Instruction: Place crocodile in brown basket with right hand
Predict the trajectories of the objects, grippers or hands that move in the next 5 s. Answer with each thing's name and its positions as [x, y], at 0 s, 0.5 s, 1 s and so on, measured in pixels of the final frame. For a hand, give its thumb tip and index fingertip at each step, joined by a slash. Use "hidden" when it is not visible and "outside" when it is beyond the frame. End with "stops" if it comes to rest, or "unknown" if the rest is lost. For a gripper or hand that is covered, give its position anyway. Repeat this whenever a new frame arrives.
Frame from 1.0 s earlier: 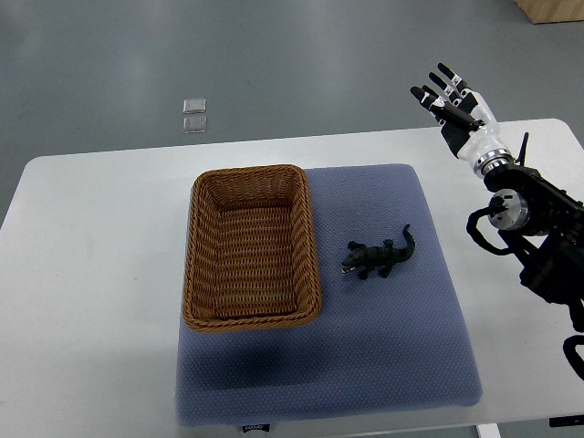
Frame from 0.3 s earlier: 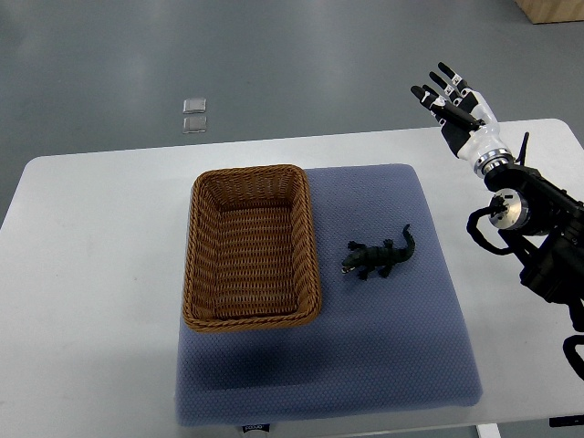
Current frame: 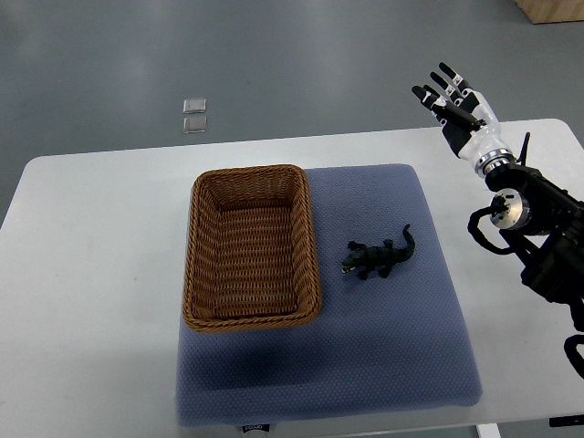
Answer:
right white and black robot hand: [414, 89]/[441, 64] [418, 79]/[446, 55] [420, 74]/[449, 48] [392, 97]/[407, 50] [366, 136]/[354, 68] [399, 236]/[344, 189] [412, 266]/[353, 232] [408, 270]/[354, 238] [403, 275]/[356, 245] [405, 269]/[363, 247] [406, 260]/[366, 237]

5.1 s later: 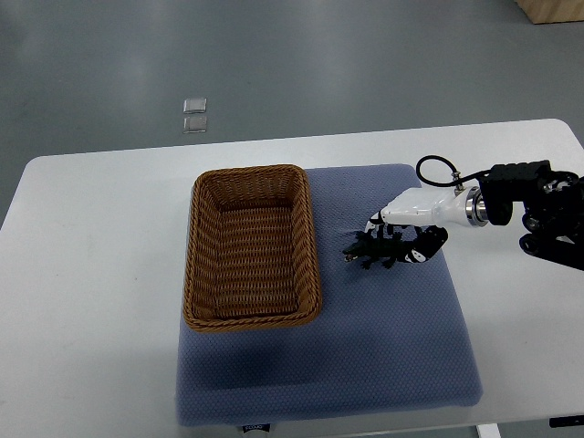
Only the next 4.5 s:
dark green toy crocodile: [381, 246] [390, 236] [400, 218] [379, 206] [324, 224] [269, 243] [248, 253] [252, 257] [255, 260] [255, 260]
right white and black robot hand: [406, 258]/[367, 235] [415, 248]/[376, 224] [425, 229]/[387, 205] [404, 218]/[367, 193] [349, 235]/[311, 211] [295, 253]/[254, 229] [274, 242]/[236, 209] [277, 211]/[244, 163] [279, 180]/[251, 117] [355, 130]/[364, 82]

